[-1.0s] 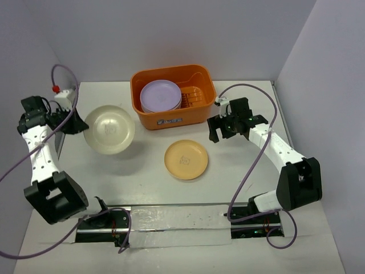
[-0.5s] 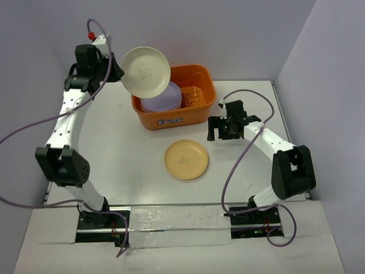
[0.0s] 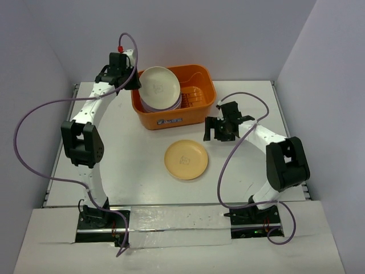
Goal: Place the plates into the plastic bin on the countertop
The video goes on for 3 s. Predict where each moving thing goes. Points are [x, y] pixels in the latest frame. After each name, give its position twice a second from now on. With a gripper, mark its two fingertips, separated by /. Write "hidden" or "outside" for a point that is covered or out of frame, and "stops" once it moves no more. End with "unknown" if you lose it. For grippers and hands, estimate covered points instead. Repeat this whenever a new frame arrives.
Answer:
yellow plate: [186, 159] [186, 159] [188, 157] [194, 152] [188, 136] [174, 113] [160, 90]
robot's left gripper: [140, 85]/[141, 85] [131, 72]/[145, 71] [123, 59]/[139, 59] [117, 64]/[136, 64] [94, 74]/[113, 70] [81, 87]/[101, 80] [76, 94]/[95, 86]
robot's right gripper: [204, 140]/[220, 140] [201, 141]/[215, 142] [199, 150]/[207, 150] [205, 156]/[205, 156] [209, 99]/[209, 99] [186, 80]/[186, 80] [176, 86]/[176, 86]

